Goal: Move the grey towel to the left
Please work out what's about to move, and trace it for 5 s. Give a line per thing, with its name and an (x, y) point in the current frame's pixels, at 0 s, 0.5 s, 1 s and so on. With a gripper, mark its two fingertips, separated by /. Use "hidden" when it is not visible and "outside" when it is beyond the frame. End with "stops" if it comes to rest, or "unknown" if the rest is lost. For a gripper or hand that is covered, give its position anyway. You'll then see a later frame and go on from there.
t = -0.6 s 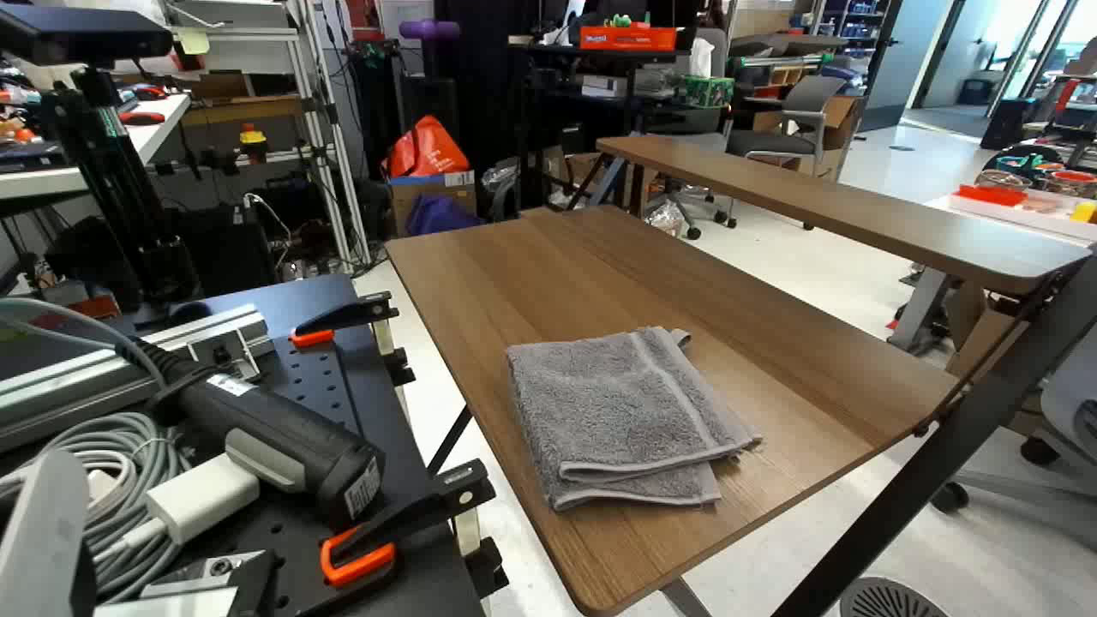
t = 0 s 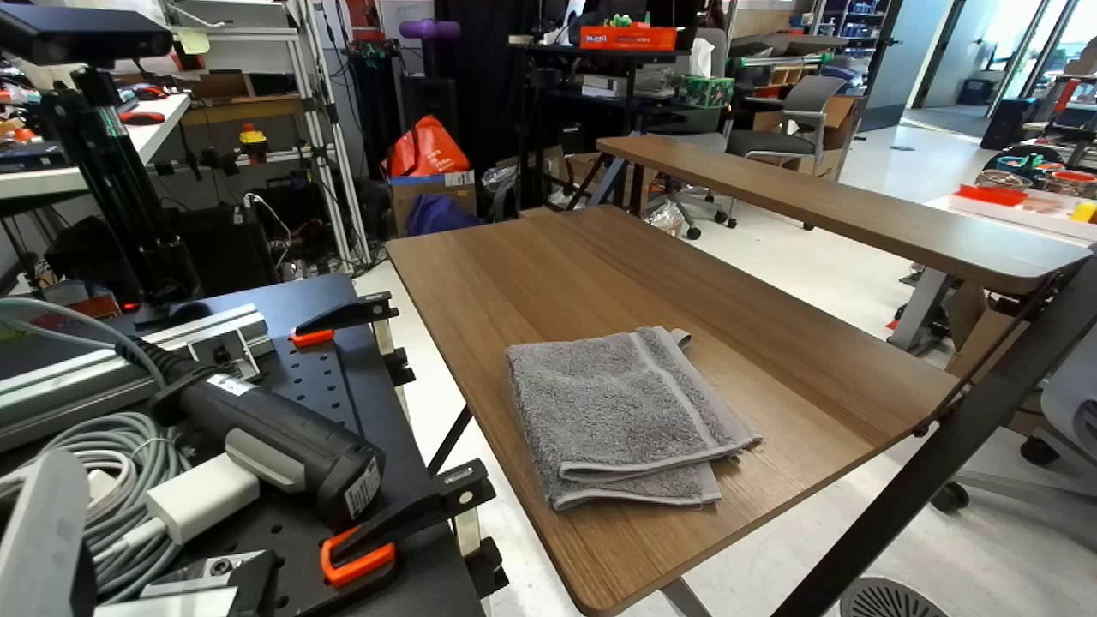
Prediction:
grey folded towel: (624, 415) (624, 415) (624, 415) (624, 415) (624, 415) (624, 415) (624, 415) (624, 415) (633, 386) (637, 350) (610, 310)
gripper: outside outside (481, 42)/(502, 63) (565, 195)/(585, 185) (568, 315)/(592, 281) (566, 383)/(592, 335) (570, 410)/(595, 359) (590, 434)/(609, 380) (622, 416)/(628, 368) (637, 370)/(629, 332) (617, 325)/(601, 298)

